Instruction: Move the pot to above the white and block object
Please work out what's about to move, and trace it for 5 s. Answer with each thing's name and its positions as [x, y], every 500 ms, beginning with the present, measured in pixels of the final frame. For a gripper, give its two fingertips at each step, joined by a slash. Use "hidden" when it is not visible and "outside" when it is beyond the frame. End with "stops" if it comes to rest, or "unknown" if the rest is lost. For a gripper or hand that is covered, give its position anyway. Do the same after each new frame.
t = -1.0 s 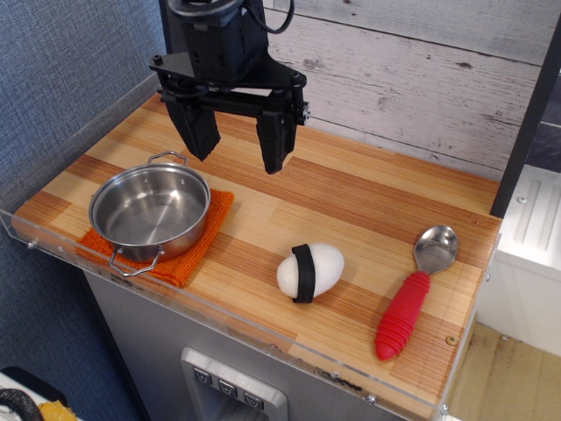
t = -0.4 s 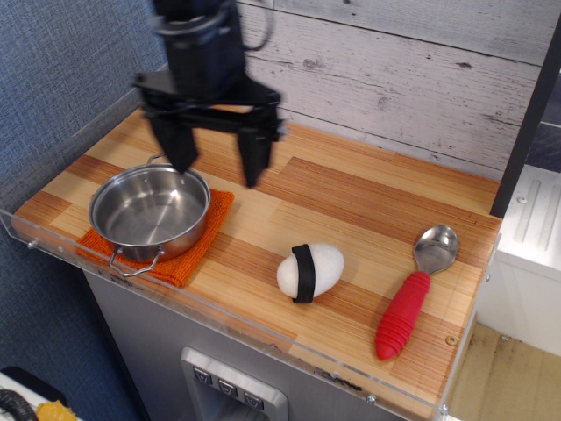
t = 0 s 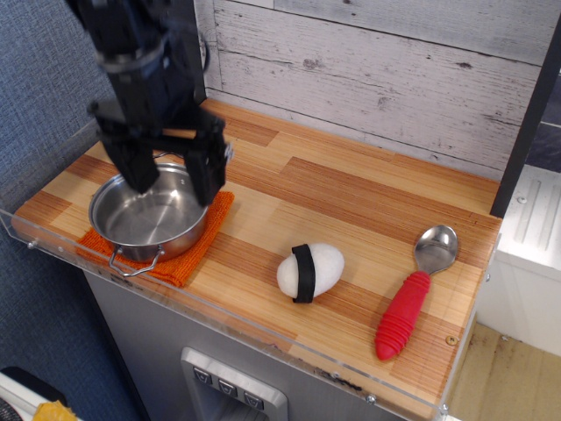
small steel pot: [150, 213] [151, 214] [157, 218] [151, 199] [140, 164] [209, 142] [303, 137] [345, 165] [355, 182] [358, 191] [358, 191]
orange cloth: [157, 226] [158, 227] [164, 229] stops
black robot gripper: [142, 192]/[206, 205] [178, 233]/[233, 245] [197, 242]/[226, 253] [194, 214]/[211, 222] [182, 165]/[198, 172] [245, 142]/[261, 148] [342, 138]/[358, 143] [385, 173]/[400, 178] [394, 200]/[410, 206] [373, 199]/[411, 209] [306, 117]/[378, 121]

